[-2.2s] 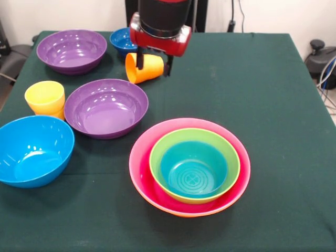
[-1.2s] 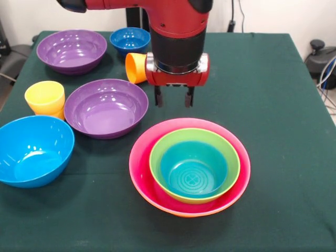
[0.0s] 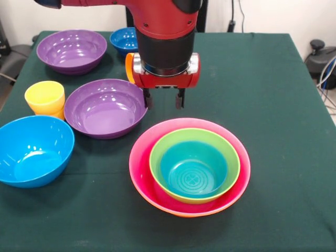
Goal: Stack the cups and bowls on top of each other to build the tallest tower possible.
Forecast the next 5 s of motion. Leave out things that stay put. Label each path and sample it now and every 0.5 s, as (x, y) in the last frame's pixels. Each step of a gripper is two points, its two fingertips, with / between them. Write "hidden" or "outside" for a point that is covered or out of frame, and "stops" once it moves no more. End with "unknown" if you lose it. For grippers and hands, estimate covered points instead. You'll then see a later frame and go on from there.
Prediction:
large pink and orange bowl: (190, 167) (190, 167) (190, 167) (190, 167) (190, 167) (189, 167) (189, 166) (187, 164) (180, 167) (178, 164) (178, 164)
green bowl: (195, 166) (195, 166) (195, 166) (195, 166) (195, 166) (194, 166) (194, 165) (192, 163) (187, 166) (184, 164) (184, 164)
teal bowl: (194, 169) (194, 169) (194, 169) (194, 169) (194, 169) (194, 169) (193, 168) (192, 166) (186, 169) (184, 167) (184, 167)
gripper: (178, 108)/(156, 108) (177, 113)/(155, 113) (169, 121)/(148, 120) (163, 122)/(142, 122) (158, 122)/(137, 121) (156, 122)/(134, 121) (154, 135)/(133, 134) (155, 138)/(134, 137) (161, 132)/(140, 132) (160, 103)/(139, 103) (146, 78)/(124, 78)

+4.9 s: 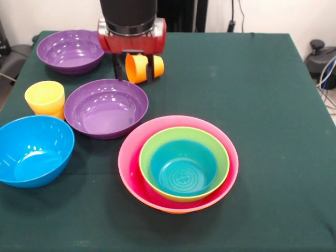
purple bowl: (106, 109) (106, 109) (106, 109) (106, 109) (106, 109) (112, 102) (110, 104) (99, 109) (99, 109) (99, 106) (115, 97)
gripper: (145, 78)/(123, 78) (141, 91)/(120, 91) (146, 102)/(126, 102) (153, 106)/(134, 107) (154, 107)/(136, 108) (154, 109)/(137, 109) (144, 109)/(136, 110) (140, 114)/(134, 114) (140, 112)/(135, 112) (140, 101)/(140, 101) (162, 87)/(162, 87)

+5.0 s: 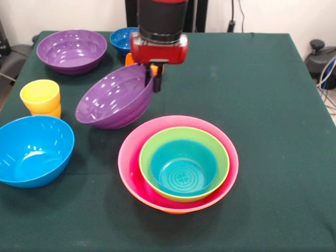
purple bowl: (115, 97) (129, 87) (136, 77) (146, 55) (165, 43) (185, 42) (188, 42) (190, 47) (190, 54) (187, 55) (190, 47)
gripper: (155, 91)/(155, 91) (171, 81)/(171, 81) (177, 75)/(177, 75) (187, 47)/(187, 47) (207, 37)/(207, 37) (228, 36)/(228, 36) (228, 35)/(228, 35) (230, 42)/(230, 42) (230, 49)/(230, 49) (229, 51)/(229, 51) (229, 42)/(229, 42)

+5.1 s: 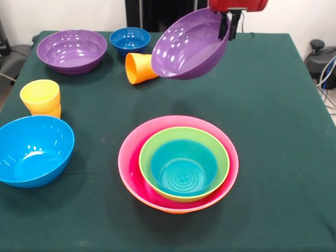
purple bowl: (191, 45) (196, 40) (207, 49) (224, 58) (244, 43) (246, 53) (247, 62) (249, 90) (251, 120) (250, 127) (250, 127)
gripper: (229, 40)/(229, 40) (233, 35)/(233, 35) (249, 47)/(249, 47) (269, 51)/(269, 51) (297, 31)/(297, 31) (304, 44)/(304, 44) (302, 51)/(302, 51) (310, 85)/(310, 85) (304, 114)/(304, 114) (303, 119)/(303, 119) (303, 119)/(303, 119)

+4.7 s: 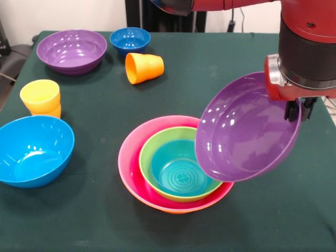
purple bowl: (248, 127) (251, 126) (246, 120) (206, 108) (166, 109) (139, 120) (157, 153) (189, 169) (213, 162) (223, 157) (229, 156)
green bowl: (184, 164) (184, 164) (184, 164) (184, 164) (184, 164) (184, 164) (184, 164) (184, 164) (179, 167) (177, 168) (175, 169)
teal bowl: (184, 167) (184, 167) (184, 167) (184, 167) (184, 167) (184, 167) (184, 167) (184, 167) (179, 171) (177, 174) (176, 175)
gripper: (301, 119)/(301, 119) (304, 118)/(304, 118) (301, 112)/(301, 112) (262, 104)/(262, 104) (205, 112)/(205, 112) (195, 117)/(195, 117) (219, 152)/(219, 152) (247, 163)/(247, 163) (270, 161)/(270, 161) (274, 155)/(274, 155) (282, 149)/(282, 149)

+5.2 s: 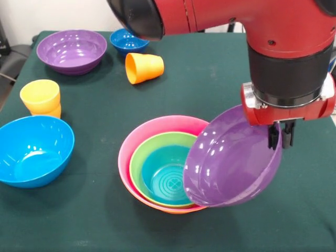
purple bowl: (233, 156) (228, 153) (213, 154) (202, 154) (190, 154) (184, 154) (177, 156) (169, 160) (168, 162) (163, 159) (163, 159)
large pink and orange bowl: (178, 164) (178, 164) (178, 164) (178, 164) (178, 164) (178, 164) (176, 165) (171, 169) (169, 170) (166, 171) (166, 171)
green bowl: (174, 170) (174, 170) (175, 170) (177, 170) (175, 170) (173, 170) (170, 170) (164, 173) (163, 174) (160, 173) (160, 173)
teal bowl: (175, 175) (175, 175) (175, 175) (177, 175) (176, 176) (173, 176) (170, 176) (164, 177) (162, 179) (160, 177) (160, 177)
gripper: (284, 147)/(284, 147) (281, 142)/(281, 142) (263, 154)/(263, 154) (249, 141)/(249, 141) (235, 143)/(235, 143) (230, 143)/(230, 143) (225, 145)/(225, 145) (216, 155)/(216, 155) (219, 158)/(194, 158) (220, 155)/(196, 155) (233, 126)/(206, 127)

